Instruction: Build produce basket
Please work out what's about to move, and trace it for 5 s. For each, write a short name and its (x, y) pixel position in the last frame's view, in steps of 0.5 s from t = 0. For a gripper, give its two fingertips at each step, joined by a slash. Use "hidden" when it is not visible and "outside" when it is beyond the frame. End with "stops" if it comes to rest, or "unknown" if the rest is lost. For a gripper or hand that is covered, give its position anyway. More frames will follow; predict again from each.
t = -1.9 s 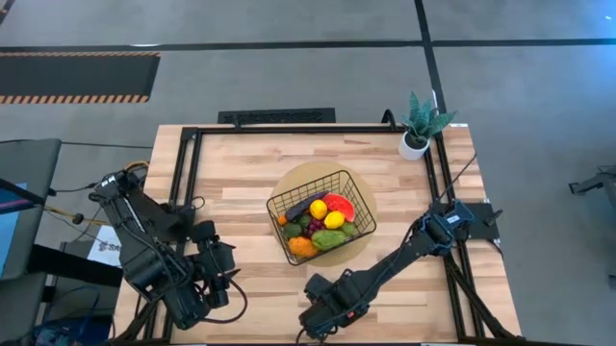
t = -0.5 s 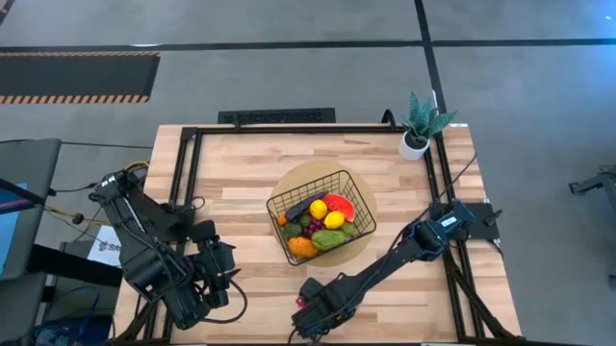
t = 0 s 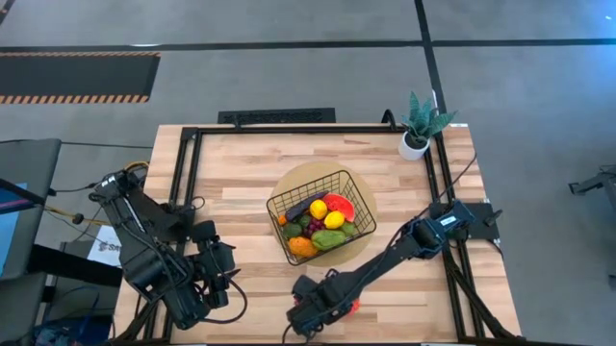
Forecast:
red bell pepper: (304, 307) hidden hidden hidden hidden (297, 309) (289, 316) (290, 330) stops
robot's left gripper: (235, 249)/(239, 268) (235, 249)/(239, 268) (235, 248)/(239, 268) (235, 249)/(239, 268) (235, 249)/(239, 268) (235, 249)/(239, 268) (234, 250)/(238, 269) (234, 250)/(238, 269) (234, 250)/(238, 270) (242, 261)/(243, 281) (245, 266)/(248, 286)
robot's right gripper: (311, 312)/(321, 298) (310, 304)/(320, 291) (302, 297)/(311, 283) (305, 301)/(314, 287) (303, 300)/(310, 289) (305, 298)/(310, 289) (309, 294)/(309, 294) (307, 295)/(307, 295) (320, 281)/(320, 280) (341, 268)/(342, 265) (344, 262)/(351, 249)

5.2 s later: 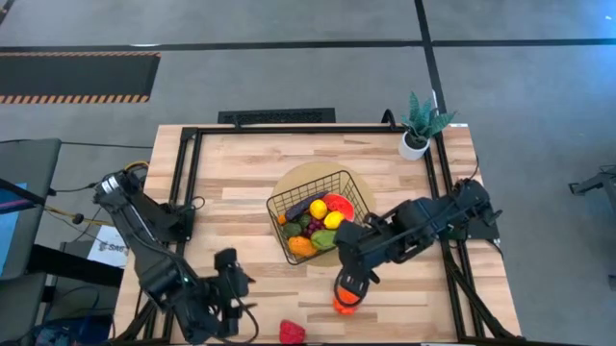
robot's left gripper: (255, 282)/(256, 302) (267, 296)/(268, 315) (270, 299)/(267, 318) (274, 304)/(269, 322) (283, 318)/(278, 335) (287, 322)/(282, 339) (289, 320)/(284, 336) (290, 318)/(285, 334) (293, 326)/(288, 341) (294, 327)/(293, 332) (294, 327)/(294, 328)

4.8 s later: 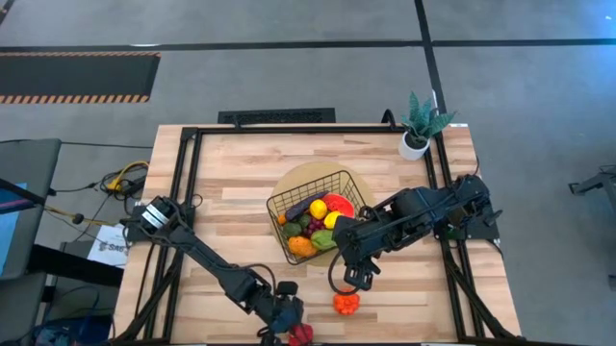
black wire basket: (321, 217) (321, 217) (321, 217) (321, 217) (321, 217) (321, 216) (321, 216) (321, 216) (320, 219) (315, 230) (311, 241)
red bell pepper: (300, 334) (300, 334) (300, 322) (295, 313) stops
robot's left gripper: (294, 327)/(294, 328) (294, 328)/(294, 328) (294, 320)/(294, 321) (293, 313)/(293, 313) (294, 307)/(293, 312) (299, 295)/(295, 312) (299, 287)/(300, 310) (297, 280)/(307, 300) (296, 283)/(305, 303) (298, 289)/(300, 312) (275, 292)/(291, 306)
robot's right gripper: (347, 265)/(352, 249) (347, 265)/(352, 249) (351, 262)/(355, 245) (360, 259)/(364, 243) (369, 270)/(373, 253) (377, 281)/(380, 264) stops

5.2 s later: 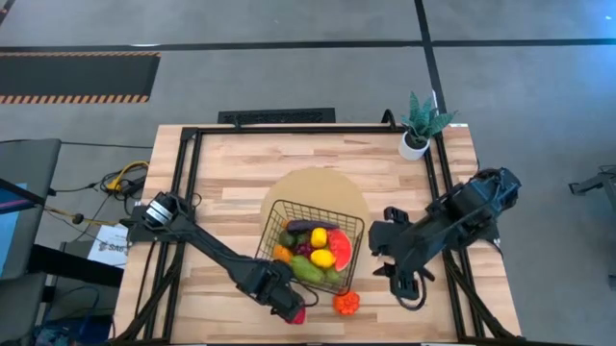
black wire basket: (309, 246) (323, 235) (336, 223) (349, 215) (358, 217) (361, 218) (361, 218) (358, 215) (346, 201) (343, 197) (342, 196)
round tan mat: (315, 220) (327, 212) (339, 204) (349, 198) (349, 198) (349, 198) (349, 198) (349, 198) (337, 186) (334, 184) (333, 183)
robot's left gripper: (269, 292)/(285, 306) (298, 266)/(312, 280) (303, 258)/(316, 273) (304, 257)/(316, 272) (316, 248)/(326, 266) (300, 251)/(312, 270) (296, 251)/(307, 270) (296, 250)/(308, 270) (291, 249)/(303, 269) (285, 257)/(293, 279) (288, 291)/(292, 316)
robot's right gripper: (376, 275)/(375, 256) (387, 257)/(386, 238) (393, 268)/(393, 253) (423, 276)/(425, 273) (431, 298)/(434, 296) (421, 294)/(424, 292) (409, 264)/(412, 262) (396, 250)/(399, 248) (387, 231)/(390, 229) (385, 248)/(386, 248) (383, 294)/(384, 291)

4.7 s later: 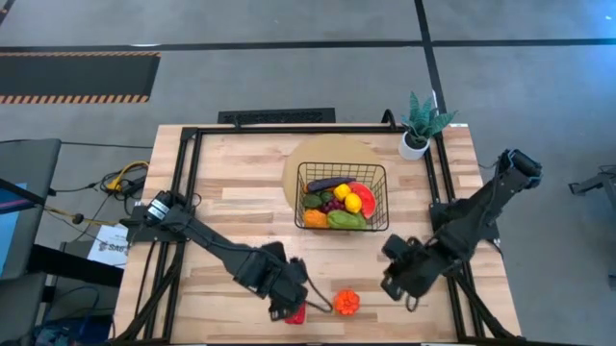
red bell pepper: (295, 311) (295, 311) (295, 311) hidden hidden hidden (309, 303) hidden hidden hidden (319, 204)
robot's left gripper: (285, 271)/(289, 294) (283, 294)/(290, 318) (275, 294)/(290, 311) (284, 289)/(299, 304) (289, 305)/(307, 315) (292, 309)/(306, 315) (305, 293)/(317, 302) (302, 230)/(313, 242) (314, 186)/(321, 198) (315, 192)/(320, 203) (317, 198)/(323, 210)
robot's right gripper: (384, 274)/(385, 273) (377, 303)/(379, 299) (371, 306)/(372, 302) (372, 307)/(372, 303) (380, 310)/(380, 306) (383, 309)/(382, 305) (385, 308)/(385, 304) (383, 307)/(384, 303) (373, 298)/(374, 294) (366, 293)/(367, 289) (365, 293)/(367, 290)

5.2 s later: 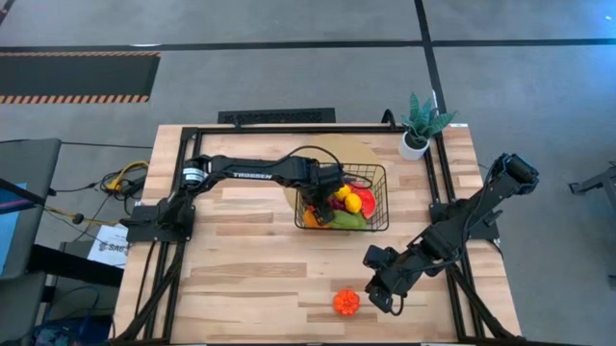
robot's left gripper: (318, 202)/(324, 213) (319, 198)/(329, 218) (323, 217)/(330, 232) (326, 184)/(334, 204) (292, 212)/(301, 237) (277, 232)/(287, 257) (280, 223)/(291, 248) (281, 217)/(293, 241) stops
robot's right gripper: (365, 293)/(367, 290) (366, 295)/(367, 292) (369, 295)/(370, 292) (372, 299)/(372, 295) (367, 309)/(367, 305) (353, 327)/(358, 314) (346, 340)/(349, 325) (351, 298)/(358, 282) stops

